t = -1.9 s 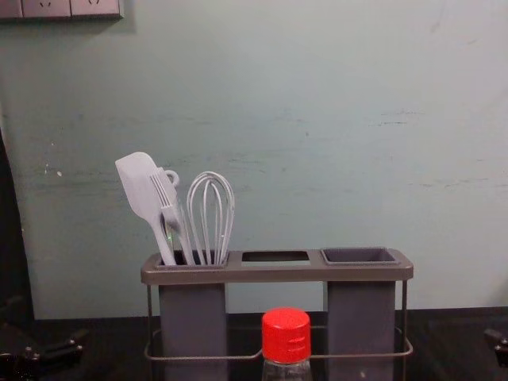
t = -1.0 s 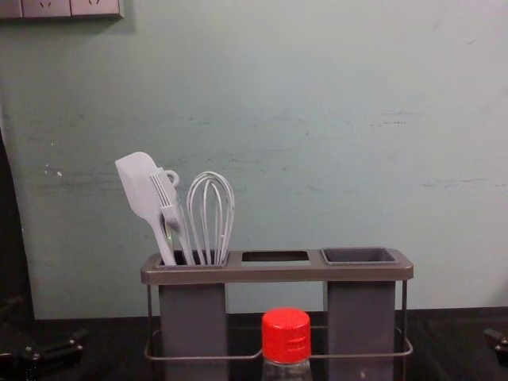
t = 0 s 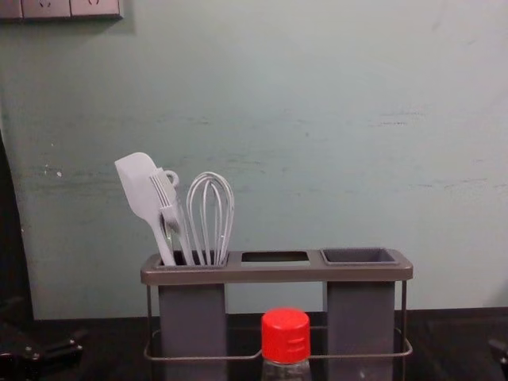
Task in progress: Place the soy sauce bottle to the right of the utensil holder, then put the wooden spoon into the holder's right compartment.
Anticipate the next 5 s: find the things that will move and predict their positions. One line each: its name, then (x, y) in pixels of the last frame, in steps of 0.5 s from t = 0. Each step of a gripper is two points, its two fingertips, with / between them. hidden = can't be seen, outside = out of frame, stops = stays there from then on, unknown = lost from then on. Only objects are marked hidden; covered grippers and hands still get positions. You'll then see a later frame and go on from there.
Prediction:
soy sauce bottle with red cap: (287, 349) (287, 349) (287, 349) (287, 349) (287, 349) (287, 349) (287, 349) (325, 337) (440, 329) (494, 331) (485, 322)
right gripper: (493, 347)/(506, 310) (470, 379)/(506, 337) (422, 379)/(489, 326) (352, 376)/(418, 322) (279, 364)/(345, 313) (246, 352)/(307, 308) (249, 346)/(293, 315) (294, 303)/(340, 286) (411, 273)/(462, 265) (481, 267)/(505, 261) (470, 251)/(503, 247)

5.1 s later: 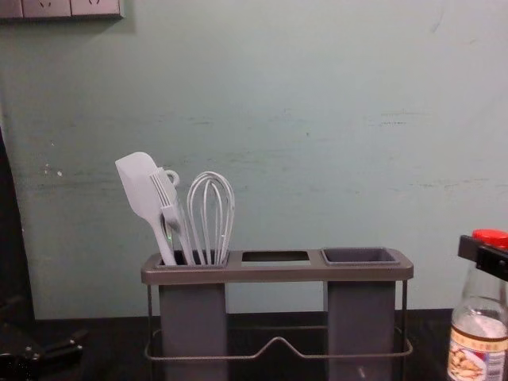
soy sauce bottle with red cap: (482, 319) (460, 320) (455, 325) (450, 325) stops
right gripper: (464, 247)/(502, 244) (448, 248)/(482, 247) (443, 248)/(478, 244) (431, 239)/(486, 225) (376, 331)/(445, 297) (355, 379)/(406, 379) (363, 379)/(412, 376) outside outside outside outside

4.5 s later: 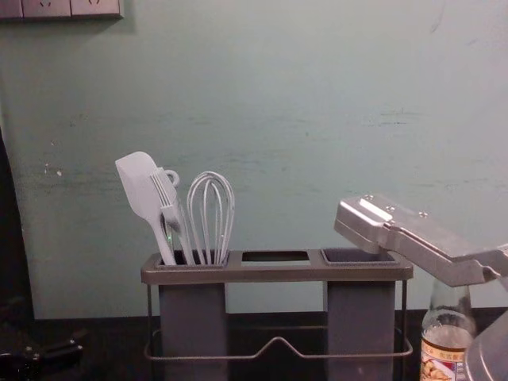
wooden spoon: hidden hidden hidden hidden (381, 377) (448, 329) (460, 222) (460, 173) (458, 165) (443, 156) (380, 120)
right gripper: outside outside outside outside (369, 379)/(425, 379) (383, 317)/(444, 295) (388, 183)/(464, 156) (397, 108)/(480, 93) (395, 97)/(480, 83) (383, 92)/(465, 78) (332, 66)/(403, 53)

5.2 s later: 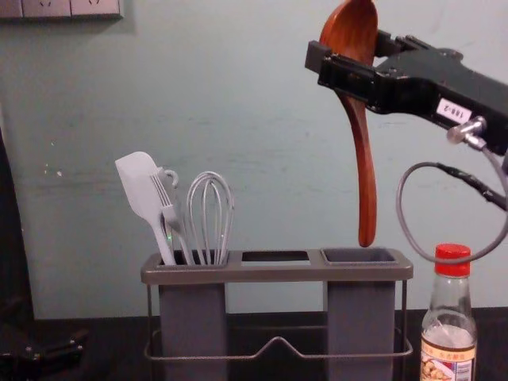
wooden spoon: (355, 106) (355, 151) (355, 197) (352, 232) (347, 252) (345, 260) stops
right gripper: (312, 56)/(378, 43) (317, 100)/(381, 88) (321, 145)/(384, 134) (321, 180)/(383, 169) (319, 189)/(381, 175) (351, 124)/(417, 111) (427, 56)/(474, 49) (492, 54)/(506, 49) outside outside outside

